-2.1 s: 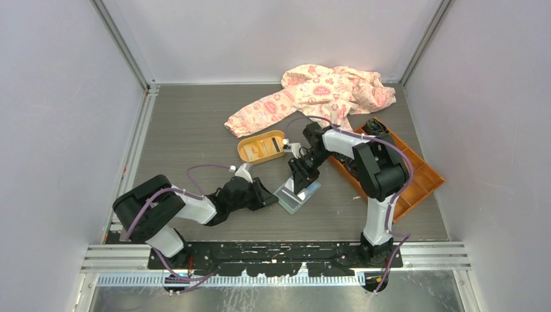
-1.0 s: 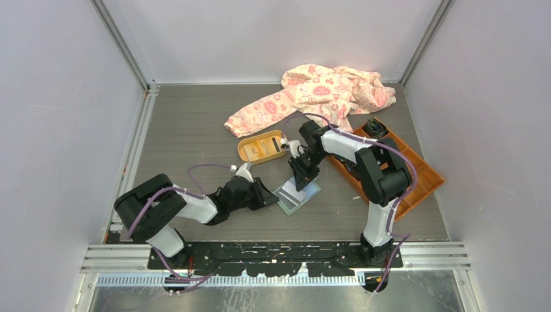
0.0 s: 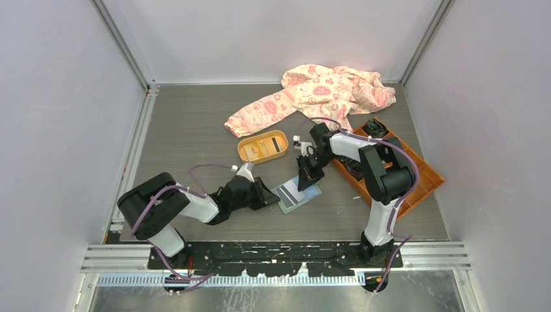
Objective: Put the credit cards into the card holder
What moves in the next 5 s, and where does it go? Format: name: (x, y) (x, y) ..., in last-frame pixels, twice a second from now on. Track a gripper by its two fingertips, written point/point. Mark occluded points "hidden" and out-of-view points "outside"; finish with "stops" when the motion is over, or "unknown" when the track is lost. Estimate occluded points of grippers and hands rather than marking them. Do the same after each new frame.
robot's left gripper: (276, 200)/(279, 198) (277, 200)/(280, 199) (277, 200)/(281, 198) (267, 199)/(273, 197) (257, 204)/(268, 200) (276, 198)/(284, 194) (281, 198)/(286, 194) (287, 194)/(289, 193) (296, 190)/(300, 189) (302, 186)/(306, 185) (303, 191)/(309, 189)
robot's right gripper: (299, 190)/(299, 190) (297, 191)/(298, 191) (294, 194)/(295, 194) (298, 182)/(301, 179) (315, 178)/(318, 174) (317, 183)/(319, 180) (316, 185)/(318, 182) (311, 190)/(313, 187) (309, 188)/(311, 185) (311, 172)/(314, 169) (303, 177)/(306, 176)

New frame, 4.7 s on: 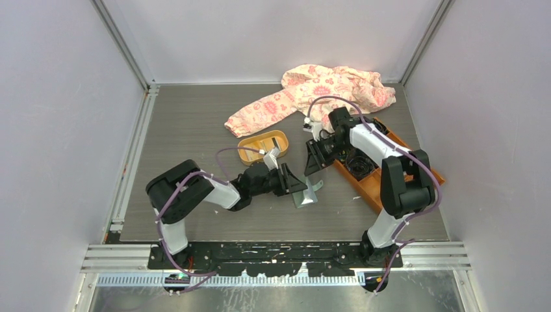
robot's left gripper: (302, 188)/(307, 187) (303, 191)/(309, 190) (288, 183)/(295, 186) (287, 176)/(295, 181) (295, 182)/(297, 183) (284, 197)/(285, 197) (279, 191)/(283, 192) (295, 198)/(296, 199) stops
robot's right gripper: (305, 174)/(308, 173) (305, 184)/(307, 183) (310, 184)/(312, 183) (310, 188)/(314, 171) (312, 192)/(314, 176) (311, 187)/(315, 177) (307, 185)/(312, 179) (303, 183)/(305, 180) (305, 183)/(306, 182) (306, 183)/(306, 183) (303, 193)/(303, 193)

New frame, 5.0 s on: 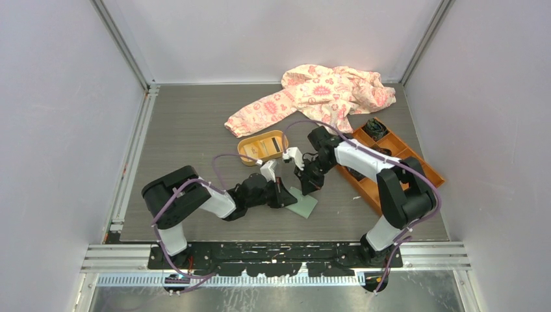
robot's left gripper: (296, 200)/(297, 200) (296, 200)/(296, 200) (296, 200)/(296, 200) (296, 200)/(296, 200) (293, 201)/(294, 201) (278, 203)/(279, 203) (262, 196)/(264, 196) (253, 200)/(255, 200) (249, 198)/(258, 199) (229, 152)/(246, 155) (216, 134)/(234, 137)
robot's right gripper: (303, 193)/(303, 193) (304, 198)/(304, 198) (302, 197)/(302, 197) (301, 199)/(301, 199) (301, 200)/(301, 200) (302, 201)/(302, 201) (303, 202)/(303, 202) (304, 202)/(304, 202) (306, 195)/(309, 182) (328, 124)/(354, 110) (342, 98)/(373, 93)

